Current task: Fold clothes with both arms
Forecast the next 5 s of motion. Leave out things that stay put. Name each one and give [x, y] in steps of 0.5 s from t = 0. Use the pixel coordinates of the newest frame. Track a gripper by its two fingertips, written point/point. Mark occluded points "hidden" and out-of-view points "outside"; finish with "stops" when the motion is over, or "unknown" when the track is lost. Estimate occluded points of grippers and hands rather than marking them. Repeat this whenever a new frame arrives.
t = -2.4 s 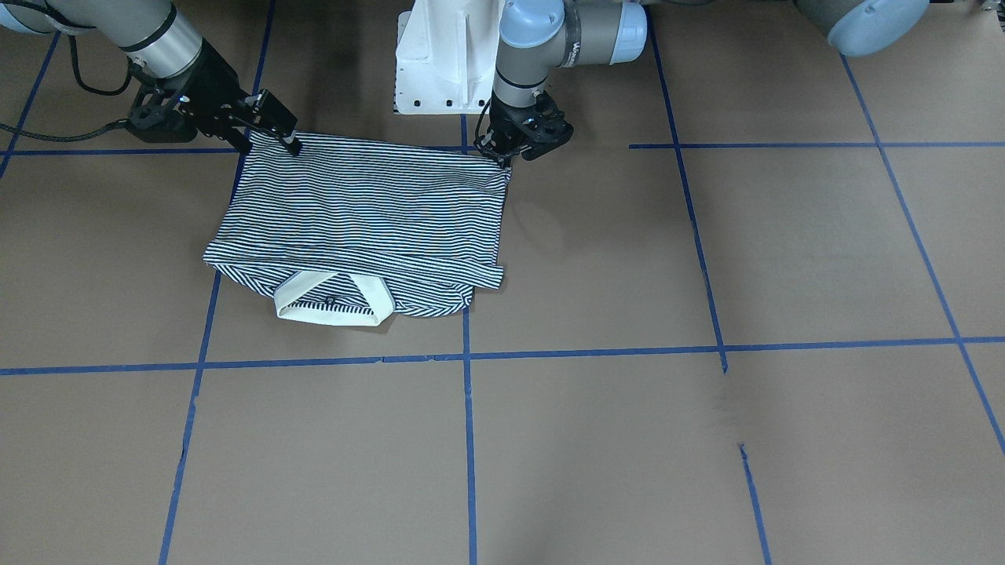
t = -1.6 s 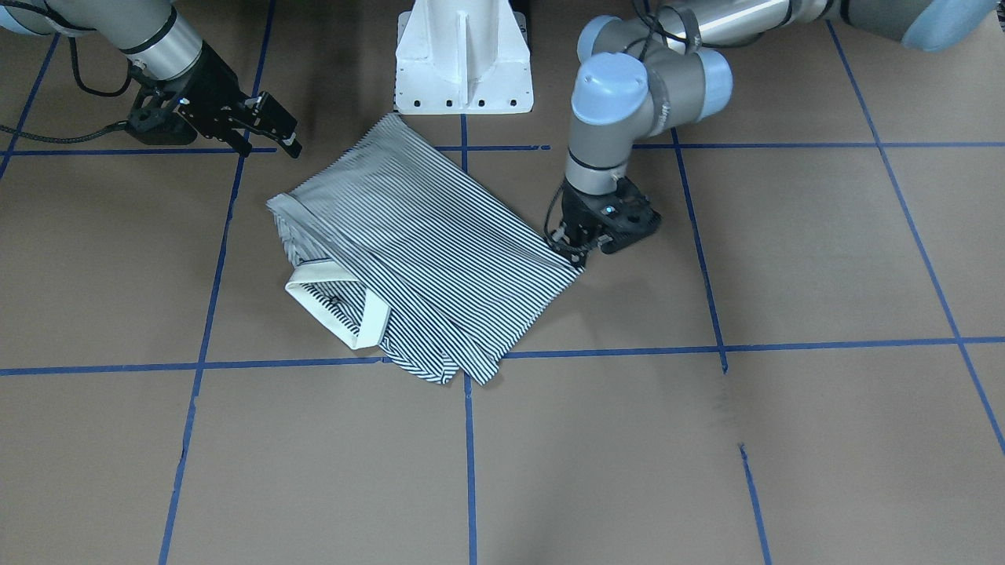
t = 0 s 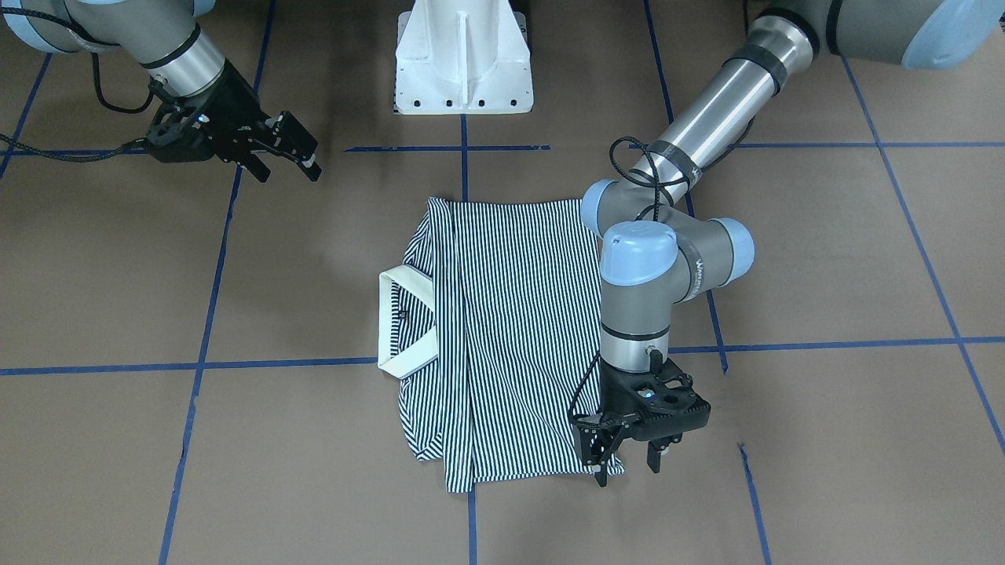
robot's left gripper: [649, 471]/[604, 482] [673, 419]/[614, 429] [713, 352]/[655, 357] [742, 305]/[685, 305] stops
robot's right gripper: [318, 180]/[271, 182] [356, 206]/[301, 210] [434, 220]/[376, 225] [474, 232]/[420, 235] [463, 230]/[411, 234] [461, 228]/[410, 232] [451, 229]/[401, 233] [429, 237]/[377, 241] [394, 237]/[340, 241] [439, 239]/[385, 246] [449, 235]/[400, 243]

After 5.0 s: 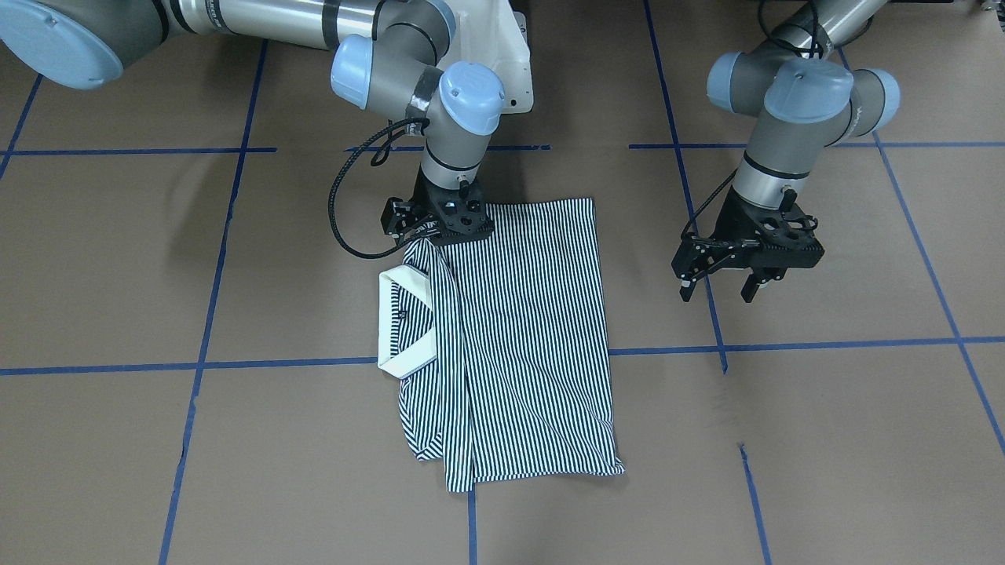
striped shirt with white collar: [506, 341] [506, 341] [501, 341] [495, 341] [493, 341] [493, 341] [493, 341] [480, 347] [463, 355] stops
robot's right gripper: [450, 236]/[400, 243] [440, 237]/[391, 244] [398, 247]/[347, 254] [345, 249]/[291, 259] [405, 281]/[350, 294] [449, 309]/[398, 324] [439, 317]/[388, 332] [386, 350]/[331, 368] [293, 390]/[229, 416] [338, 400]/[272, 428] [428, 415]/[367, 441]

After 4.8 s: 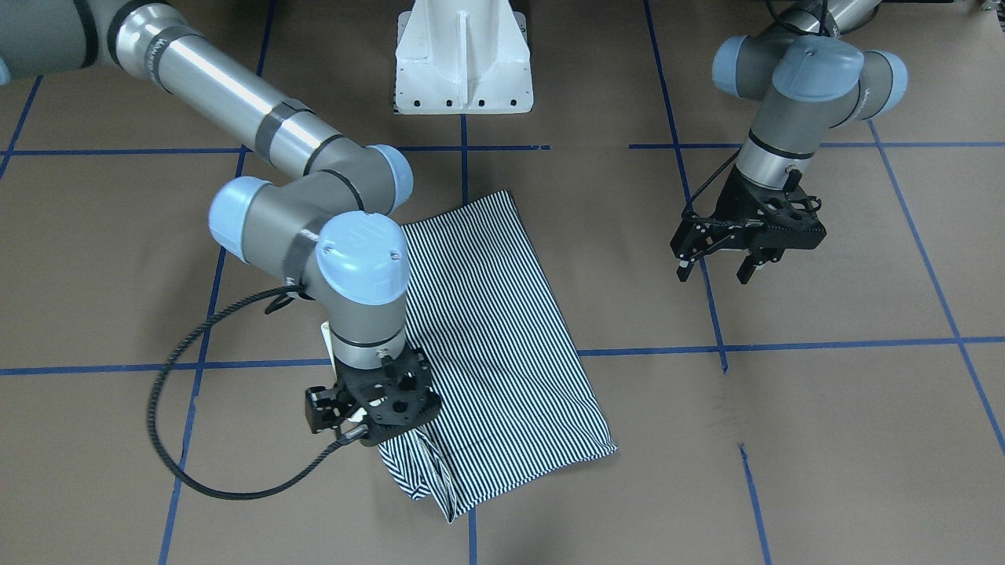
robot's left gripper: [738, 282]/[683, 280] [744, 283]/[688, 281] [746, 283]/[691, 282] [745, 283]/[689, 282] [732, 281]/[677, 280] [621, 232]/[573, 244] [548, 185]/[508, 208] [521, 184]/[486, 211] [518, 180]/[485, 207] [512, 183]/[483, 207] [513, 191]/[483, 213]
robot's right gripper: [405, 409]/[342, 436] [452, 425]/[394, 451] [442, 440]/[386, 465] [391, 476]/[329, 499] [357, 493]/[288, 517] [344, 405]/[274, 425] [307, 338]/[240, 354] [300, 330]/[234, 344] stops

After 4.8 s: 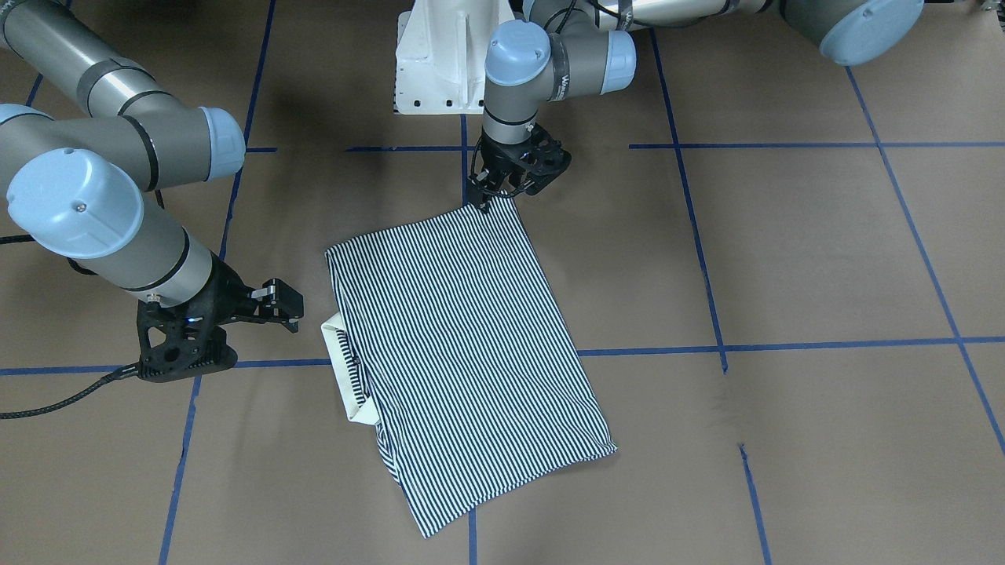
striped shirt with white collar: [463, 358] [463, 358] [465, 355] [471, 346] [477, 337] stops
robot's left gripper: [512, 188]/[483, 211] [512, 195]/[484, 216] [501, 205]/[493, 211] [503, 204]/[503, 205] [529, 181]/[529, 182] [540, 180]/[539, 180] stops
robot's right gripper: [295, 328]/[229, 342] [294, 328]/[228, 341] [293, 328]/[227, 341] [294, 326]/[228, 338] [331, 283]/[270, 285] [399, 221]/[348, 208] [431, 203]/[385, 187] [443, 227]/[401, 205] [433, 235]/[393, 211] [425, 237]/[386, 213] [423, 239]/[389, 218]

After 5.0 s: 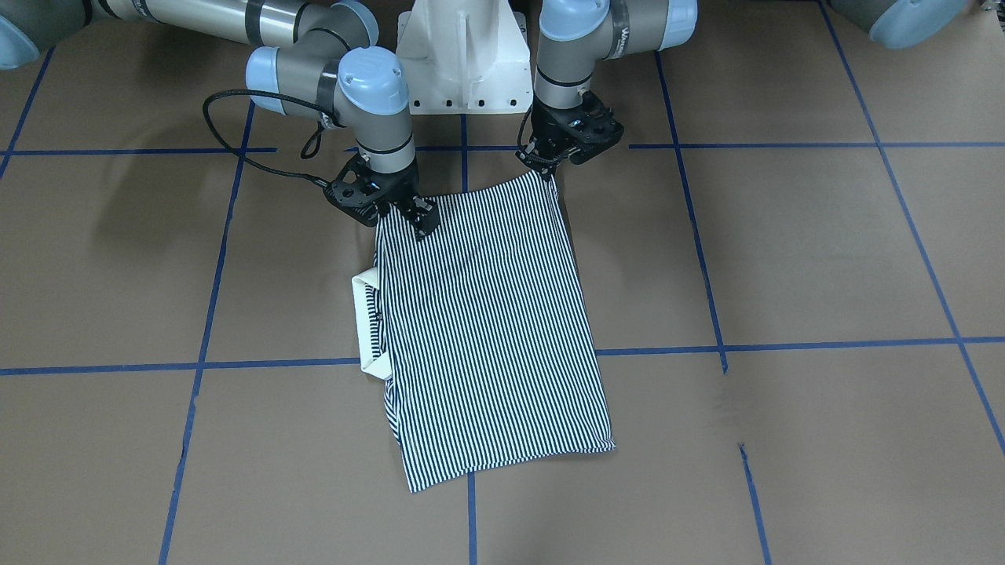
striped shirt with white collar: [484, 333] [484, 333] [484, 333] [483, 330] [482, 311] [480, 292] [479, 295] [479, 313] [481, 335] [484, 353] [484, 353]
robot's left gripper: [546, 179]/[546, 180] [547, 179]/[546, 180] [547, 180]/[546, 180] [547, 178]/[546, 178] [542, 157]/[541, 157] [535, 140]/[534, 140] [544, 164]/[542, 165] [554, 226]/[553, 226] [569, 290]/[569, 290] [667, 398]/[644, 415] [708, 400]/[664, 428]
robot's right gripper: [423, 239]/[389, 218] [417, 237]/[400, 226] [420, 231]/[418, 230] [418, 226]/[417, 225] [412, 195]/[410, 194] [420, 173]/[418, 173] [409, 207]/[407, 206] [425, 256]/[423, 255] [435, 313]/[433, 311] [411, 423]/[391, 412] [414, 443]/[360, 419]

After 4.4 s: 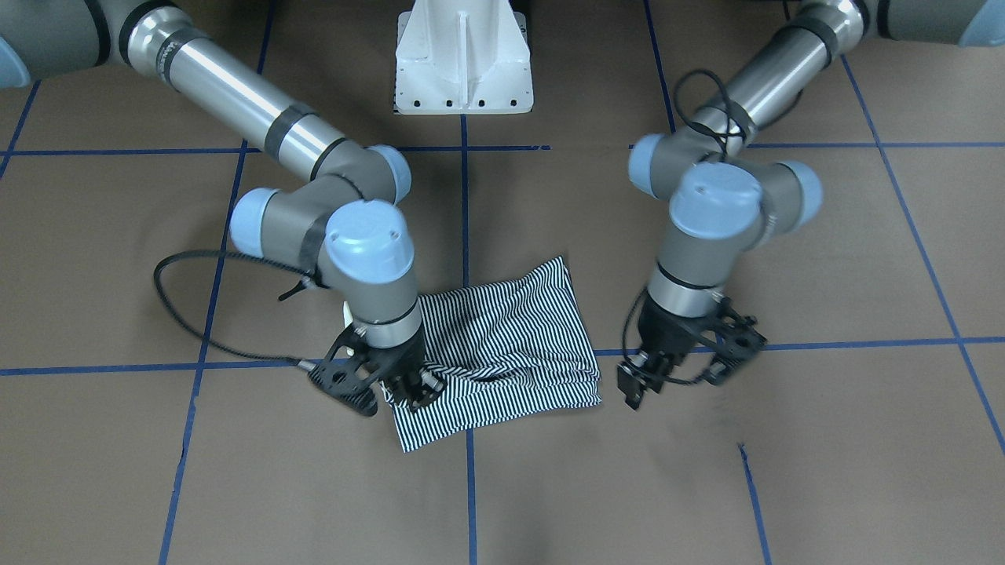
striped shirt with white collar: [484, 353] [484, 353] [484, 353] [484, 353] [484, 353] [478, 359] [471, 365] stops
robot's left gripper: [647, 388]/[628, 401] [705, 402]/[662, 431] [741, 372]/[694, 393] [763, 366]/[715, 384] [769, 365]/[721, 384] [772, 363]/[725, 383] [721, 370]/[673, 389] [633, 383]/[585, 400] [588, 384]/[559, 395] [582, 392]/[563, 398] [589, 393]/[555, 405]
robot's right gripper: [416, 407]/[408, 402] [410, 446]/[359, 422] [451, 382]/[389, 369] [482, 337]/[424, 342] [471, 385]/[414, 394] [431, 453]/[368, 465] [435, 471]/[366, 487] [420, 451]/[347, 467] [385, 440]/[312, 454] stops

